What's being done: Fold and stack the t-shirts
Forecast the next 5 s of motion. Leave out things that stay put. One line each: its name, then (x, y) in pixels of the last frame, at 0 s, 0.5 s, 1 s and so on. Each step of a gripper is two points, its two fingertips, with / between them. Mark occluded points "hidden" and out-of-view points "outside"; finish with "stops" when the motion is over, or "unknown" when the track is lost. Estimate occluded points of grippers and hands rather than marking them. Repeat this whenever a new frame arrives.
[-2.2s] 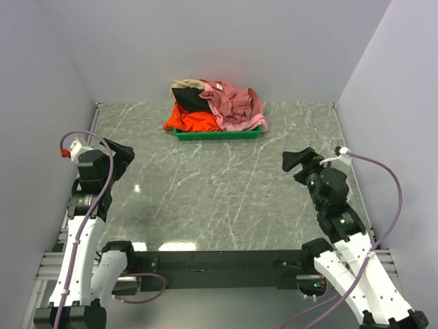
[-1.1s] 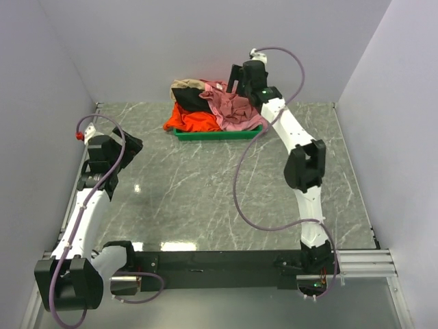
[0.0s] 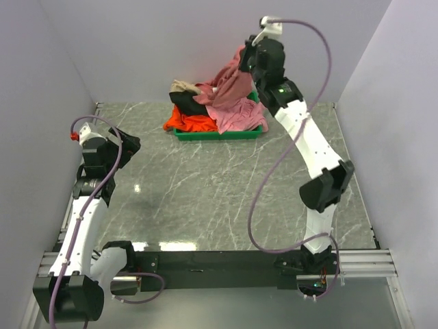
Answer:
dusty red t-shirt: (228, 85) (235, 98) (213, 124) (218, 175) (229, 218) (229, 218) (229, 218) (229, 216) (226, 207) (226, 183) (207, 180)
robot's left gripper: (122, 155)/(138, 139) (124, 158)/(139, 142) (127, 163)/(141, 146) (119, 164)/(134, 148) (152, 191)/(168, 177) (185, 247)/(205, 244) (188, 265)/(202, 265) (198, 246)/(198, 246) (160, 164)/(160, 164) (134, 107)/(134, 107) (18, 91)/(18, 91)
robot's right gripper: (242, 51)/(242, 51) (251, 16)/(251, 16) (214, 32)/(214, 32) (252, 67)/(252, 67) (293, 184)/(293, 184) (294, 178)/(294, 178) (295, 178)/(295, 178) (298, 175)/(298, 175) (314, 153)/(314, 153) (332, 124)/(332, 124) (395, 147)/(395, 147)

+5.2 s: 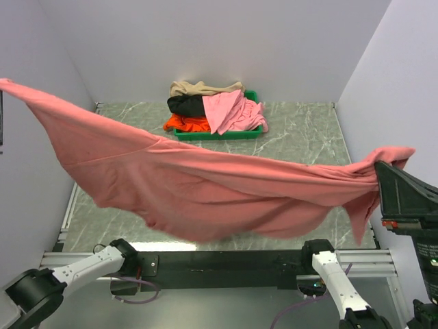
dusty red t-shirt: (200, 180) (208, 204) (221, 225) (220, 224) (215, 217) (205, 206) (200, 195) (200, 193) (201, 190) (205, 184) (207, 180)
robot's left gripper: outside (128, 97)/(141, 89) (129, 140)/(149, 126) (158, 197)/(175, 183) (150, 181)/(165, 166) (140, 164)/(154, 148) (145, 146)/(160, 132) (137, 162)/(152, 145) (151, 202)/(168, 187) (162, 178)/(179, 165) (152, 185)/(170, 170)
robot's right gripper: (381, 152)/(381, 152) (294, 156)/(296, 157) (284, 156)/(302, 166) (265, 182)/(281, 192) (273, 128)/(288, 138) (261, 174)/(278, 182) (260, 162)/(275, 170) (261, 159)/(277, 167) (252, 192)/(268, 197) (257, 167)/(270, 175) (264, 155)/(278, 163)

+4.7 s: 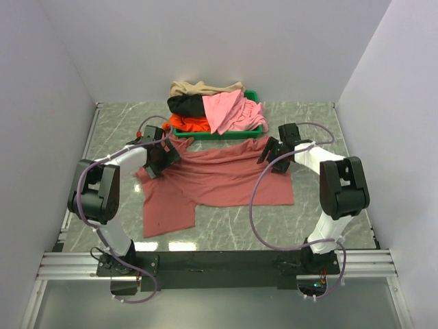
dusty red t-shirt: (207, 180) (207, 180) (207, 180) (207, 181) (208, 181) (208, 180) (209, 176) (202, 160) (216, 170) (212, 211) (222, 211)
robot's left gripper: (162, 175)/(180, 163) (143, 207)/(161, 189) (149, 242)/(163, 227) (156, 236)/(157, 235) (156, 230)/(156, 230) (156, 222)/(156, 222) (159, 198)/(159, 198) (137, 144)/(137, 144) (53, 113)/(53, 112) (20, 96)/(20, 96) (150, 124)/(150, 124)
robot's right gripper: (258, 162)/(271, 170) (273, 159)/(288, 168) (277, 166)/(292, 177) (281, 169)/(296, 180) (282, 195)/(297, 208) (283, 197)/(287, 200) (285, 192)/(285, 192) (312, 151)/(312, 151) (383, 142)/(383, 142) (394, 152)/(394, 152) (302, 154)/(302, 154)

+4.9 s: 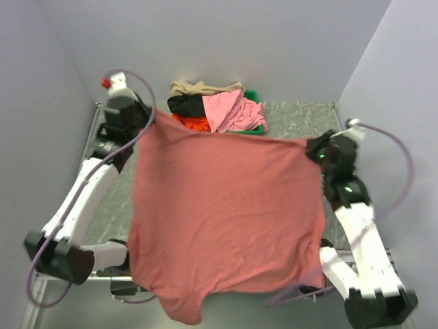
dusty red t-shirt: (222, 213) (219, 200) (219, 203) (219, 208) (218, 210) (218, 213) (217, 214) (215, 203) (213, 194) stops
robot's left gripper: (149, 108)/(149, 108) (163, 124)/(163, 124) (158, 123)/(158, 123) (158, 159)/(158, 159) (152, 188)/(152, 188) (146, 211)/(163, 195) (158, 181)/(176, 167) (158, 167)/(174, 153) (158, 150)/(172, 136) (147, 161)/(163, 146) (163, 228)/(186, 219)
robot's right gripper: (310, 140)/(310, 140) (293, 143)/(293, 143) (295, 143)/(295, 143) (299, 158)/(299, 158) (302, 168)/(302, 168) (295, 185)/(311, 195) (284, 164)/(300, 174) (278, 160)/(293, 167) (276, 146)/(291, 154) (274, 152)/(293, 157) (263, 193)/(281, 196)

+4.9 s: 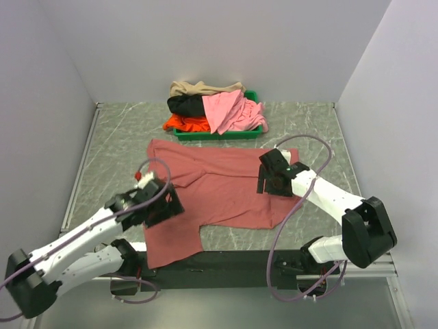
dusty red t-shirt: (213, 193) (213, 193) (213, 193) (213, 193) (214, 193) (216, 190) (220, 183) (222, 176) stops
robot's left gripper: (161, 220)/(184, 210) (160, 257)/(185, 255) (160, 256)/(186, 254) (162, 259)/(181, 260) (171, 261)/(172, 261) (173, 232)/(173, 232) (172, 195)/(172, 195) (174, 165)/(174, 165) (160, 158)/(181, 153) (162, 170)/(185, 164) (187, 174)/(208, 169)
robot's right gripper: (262, 191)/(281, 193) (269, 200)/(276, 201) (281, 203)/(281, 203) (289, 207)/(289, 207) (287, 209)/(287, 209) (290, 204)/(290, 204) (295, 191)/(295, 191) (298, 178)/(298, 178) (296, 168)/(304, 175) (283, 164)/(299, 176) (264, 175)/(280, 184)

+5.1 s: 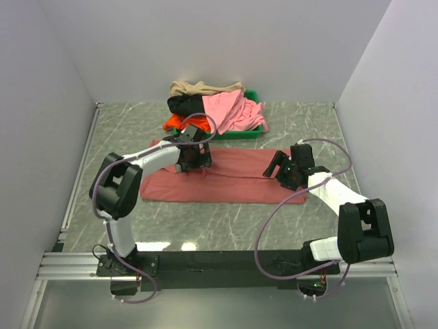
dusty red t-shirt: (222, 175) (222, 175) (222, 175) (222, 175) (219, 172) (219, 172) (216, 173) (201, 179) (183, 183) (176, 176) (175, 176)
robot's left gripper: (188, 170)/(209, 166) (189, 149)/(210, 145) (186, 161)/(208, 158) (173, 162)/(194, 158) (158, 137)/(178, 130) (156, 159)/(177, 151) (158, 173)/(177, 163) (142, 162)/(159, 150) (129, 149)/(146, 137) (126, 141)/(142, 129) (180, 163)/(203, 156)
robot's right gripper: (264, 174)/(280, 184) (266, 177)/(282, 187) (268, 177)/(285, 187) (269, 179)/(286, 189) (269, 180)/(286, 190) (270, 174)/(288, 183) (263, 163)/(280, 171) (243, 199)/(261, 204) (213, 224)/(232, 224) (209, 214)/(229, 214) (243, 191)/(261, 196)

